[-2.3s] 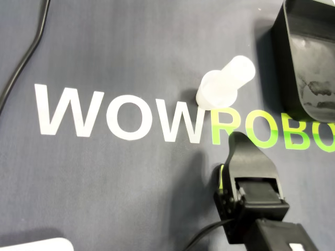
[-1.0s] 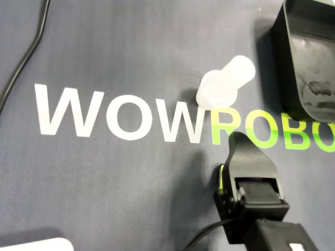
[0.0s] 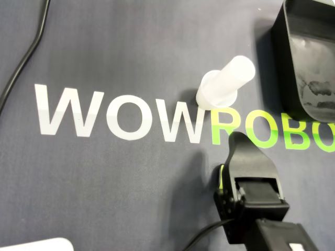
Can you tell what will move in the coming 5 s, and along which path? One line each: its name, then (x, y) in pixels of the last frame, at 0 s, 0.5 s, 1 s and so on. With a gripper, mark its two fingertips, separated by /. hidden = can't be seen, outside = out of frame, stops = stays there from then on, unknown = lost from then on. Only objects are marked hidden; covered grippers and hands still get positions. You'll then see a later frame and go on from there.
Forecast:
gripper: (219, 149)/(216, 167) (219, 150)/(216, 167) (219, 149)/(216, 167) (225, 138)/(221, 156) (244, 89)/(252, 105) (275, 18)/(302, 28) (241, 21)/(267, 28) (222, 32)/(246, 37) (209, 54)/(232, 58) (202, 62)/(223, 66) (211, 64)/(222, 66)

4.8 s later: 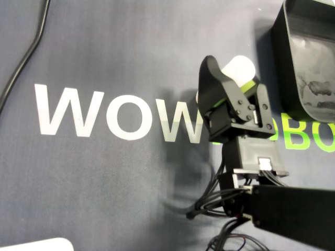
translucent white plastic tube: (228, 81) (232, 82) (233, 83) (266, 53) hidden hidden hidden hidden hidden hidden (265, 35)
gripper: (207, 64)/(222, 66) (216, 66)/(221, 67) (219, 63)/(223, 64) (260, 18)/(263, 20) outside outside outside outside outside outside (239, 13)/(244, 14)

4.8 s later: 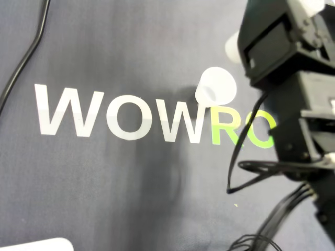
translucent white plastic tube: (275, 24) (250, 53) (237, 63) (227, 75) stops
gripper: outside (224, 38)/(229, 38) (215, 45)/(219, 45) (202, 48)/(218, 49) outside/(255, 0) (238, 101)/(234, 117) (220, 145)/(215, 162) stops

